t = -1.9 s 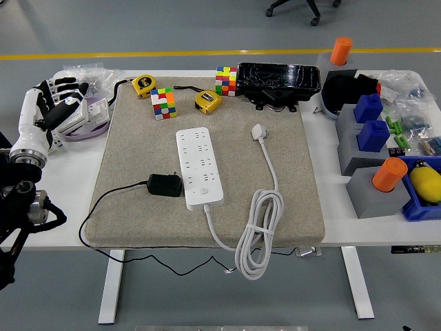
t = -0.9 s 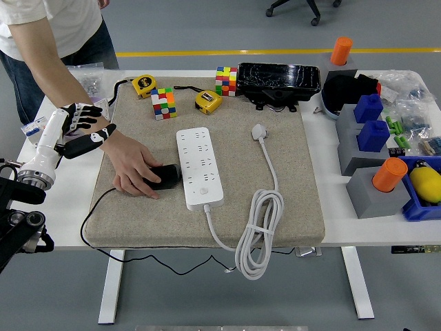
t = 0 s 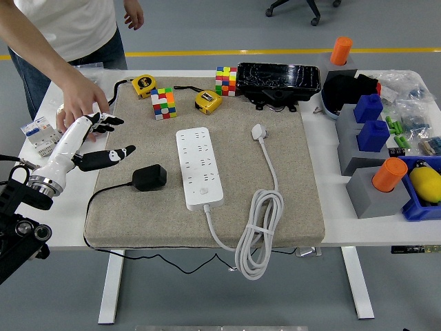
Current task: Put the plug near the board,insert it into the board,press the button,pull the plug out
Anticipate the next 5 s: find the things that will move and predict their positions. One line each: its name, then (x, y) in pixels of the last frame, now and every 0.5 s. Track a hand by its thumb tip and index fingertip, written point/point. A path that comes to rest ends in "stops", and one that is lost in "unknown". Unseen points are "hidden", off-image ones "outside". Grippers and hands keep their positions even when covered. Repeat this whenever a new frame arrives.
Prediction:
black power adapter plug: (150, 178) (150, 178) (150, 178) (150, 178) (150, 178) (153, 177) (155, 174) (164, 168) (174, 162) (179, 158) (178, 160)
left robot hand: (134, 148)/(123, 122) (152, 177)/(150, 140) (161, 192)/(159, 154) (161, 191)/(161, 160) (156, 186)/(159, 163) (160, 183)/(163, 161) (162, 181)/(165, 159) (170, 175)/(173, 151) (181, 169)/(185, 146) (186, 165)/(190, 143) (185, 166)/(189, 145)
human hand on the left: (107, 112)/(94, 131) (48, 10)/(54, 22) (48, 1)/(54, 12) outside outside outside (32, 33)/(31, 40) (64, 25)/(61, 37) (138, 55)/(138, 69) (172, 79)/(171, 97) (184, 97)/(184, 117)

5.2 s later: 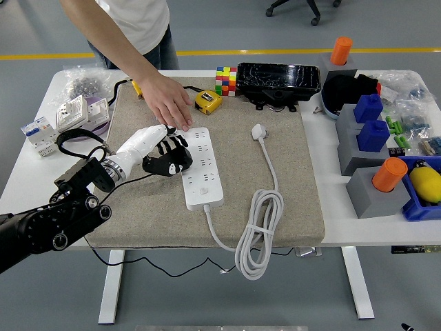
left robot hand: (184, 168)/(187, 146) (181, 170)/(186, 148) (180, 172)/(184, 150) (172, 174)/(180, 133) (174, 177)/(179, 131) (177, 168)/(175, 118) (175, 166)/(168, 121) (172, 176)/(164, 140) (177, 179)/(169, 149) (182, 181)/(171, 154) (186, 181)/(173, 155)
human hand on the left: (191, 104)/(191, 124) (200, 112)/(205, 134) stops

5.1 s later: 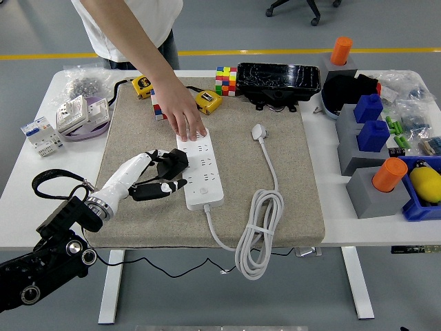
left robot hand: (187, 181)/(174, 154) (190, 180)/(176, 153) (194, 178)/(179, 151) (199, 176)/(186, 149) (205, 175)/(194, 148) (211, 175)/(200, 147) (215, 175)/(205, 147) (216, 175)/(208, 147) (215, 171)/(206, 143) (208, 152)/(199, 128) (201, 157)/(198, 136)

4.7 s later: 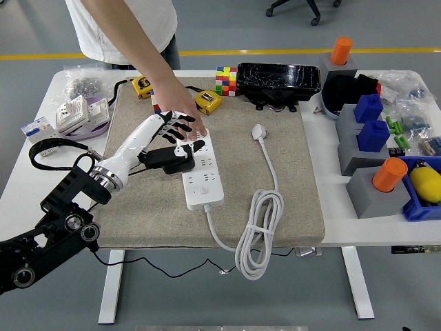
left robot hand: (205, 143)/(195, 120) (199, 166)/(200, 146) (192, 204)/(200, 172) (194, 218)/(203, 185) (195, 219)/(204, 188) (196, 220)/(205, 190) (196, 220)/(206, 191) (197, 218)/(207, 190) (205, 208)/(213, 180) (212, 180)/(218, 158) (214, 154)/(208, 150)

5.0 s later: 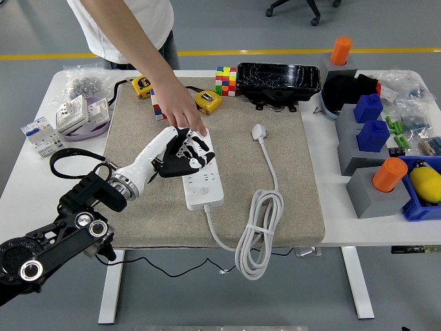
left robot hand: (214, 154)/(208, 150) (214, 157)/(207, 153) (214, 156)/(207, 153) (214, 179)/(212, 165) (206, 199)/(210, 177) (200, 213)/(207, 185) (196, 219)/(204, 190) (199, 220)/(207, 190) (198, 221)/(206, 191) (210, 198)/(212, 177) (215, 168)/(211, 156)

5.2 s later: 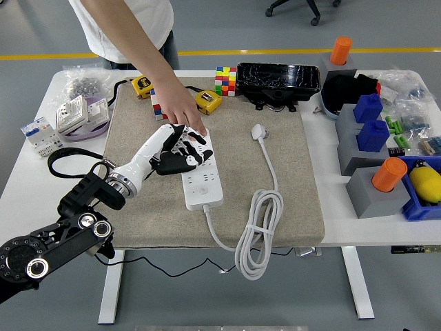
black power adapter plug: (178, 161) (178, 161) (178, 161) (178, 161) (178, 161) (178, 161) (178, 157) (157, 151) (148, 160) (144, 165) (145, 168)
left robot hand: (212, 152)/(205, 144) (205, 154)/(196, 134) (201, 169)/(188, 130) (196, 169)/(185, 140) (192, 170)/(184, 146) (191, 170)/(183, 148) (189, 166)/(180, 143) (168, 159)/(158, 136) (158, 168)/(151, 145) (156, 172)/(149, 145) (162, 156)/(141, 123)
human hand on the left: (198, 115)/(205, 135) (198, 115)/(205, 135) (198, 115)/(205, 135) (198, 115)/(205, 135) (198, 115)/(206, 135) (198, 115)/(206, 135) (198, 115)/(206, 136) (198, 116)/(206, 136) (198, 116)/(206, 136) (131, 7)/(132, 15) outside

